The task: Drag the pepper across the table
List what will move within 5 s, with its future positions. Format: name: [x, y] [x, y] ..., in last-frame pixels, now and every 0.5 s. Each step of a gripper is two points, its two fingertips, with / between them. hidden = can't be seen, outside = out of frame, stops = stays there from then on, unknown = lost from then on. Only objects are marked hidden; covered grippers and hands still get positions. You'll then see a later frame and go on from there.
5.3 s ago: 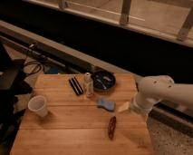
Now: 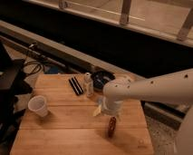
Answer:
dark red pepper: [112, 128] [112, 128] [112, 128] [112, 128] [112, 128] [113, 128] [114, 127] [115, 127] [116, 127] [117, 127] [118, 127]
robot's right gripper: [96, 117]/[119, 118] [97, 120]/[119, 120] [100, 120]/[122, 123] [103, 122]/[124, 125] [104, 127]/[125, 131] [106, 126]/[126, 130] [104, 129]/[124, 134] [106, 130]/[122, 134] [108, 130]/[119, 133] [111, 130]/[119, 132] [113, 130]/[121, 132]

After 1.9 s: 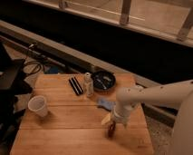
dark red pepper: [112, 128] [113, 128] [114, 127] [115, 127] [116, 127] [117, 127] [117, 127] [119, 126] [121, 126] [122, 125] [124, 125]
robot's right gripper: [104, 126]/[125, 129] [106, 125]/[126, 130] [106, 128]/[125, 133] [104, 130]/[123, 134] [107, 130]/[120, 133] [111, 131]/[119, 133] [113, 130]/[121, 132] [115, 129]/[123, 132] [117, 129]/[125, 131] [118, 128]/[126, 131] [119, 127]/[128, 130]

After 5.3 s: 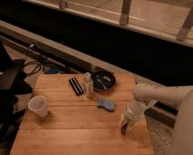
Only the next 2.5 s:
dark red pepper: [125, 124] [126, 123] [127, 123] [131, 123] [137, 124] [139, 125]
robot's right gripper: [120, 127]/[128, 130] [121, 126]/[129, 129] [123, 126]/[129, 128] [130, 127]/[131, 128] [135, 129]/[136, 129] [134, 129]/[141, 133]

